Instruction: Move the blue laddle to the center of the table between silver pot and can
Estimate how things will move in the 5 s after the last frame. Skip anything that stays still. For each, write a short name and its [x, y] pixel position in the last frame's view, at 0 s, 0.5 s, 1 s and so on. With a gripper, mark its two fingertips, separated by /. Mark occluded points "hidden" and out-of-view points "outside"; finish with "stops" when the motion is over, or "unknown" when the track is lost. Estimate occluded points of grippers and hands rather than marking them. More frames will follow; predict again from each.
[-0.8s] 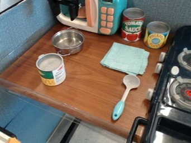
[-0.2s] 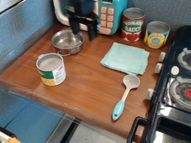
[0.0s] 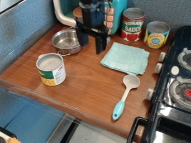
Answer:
white ladle with blue handle: [126, 96] [126, 96] [126, 96] [126, 96] [124, 96] [120, 95] [114, 92] [106, 58] [70, 35] [30, 35] [23, 50]
black robot gripper: [83, 46]/[99, 53] [97, 76]/[116, 88] [107, 90]/[128, 103] [110, 96]/[131, 109] [107, 99]/[124, 110] [103, 102]/[115, 110] [99, 102]/[107, 107] [92, 68]/[99, 73] [56, 45]/[64, 49] [17, 46]/[25, 50] [10, 60]/[18, 64]

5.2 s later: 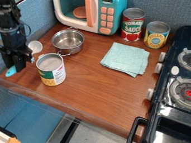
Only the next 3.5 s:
white ladle with blue handle: [24, 58] [39, 71] [61, 82] [75, 86] [71, 72] [65, 69] [67, 76] [67, 76]
green and yellow can with gray lid: [51, 70] [60, 82] [80, 93] [93, 97] [96, 98] stops
black robot gripper: [10, 68]/[19, 72] [24, 81]/[32, 85] [46, 93]/[54, 98] [61, 97]/[69, 102] [57, 82]/[66, 87] [53, 79]/[61, 83] [53, 82]/[64, 86] [47, 75]/[65, 82]

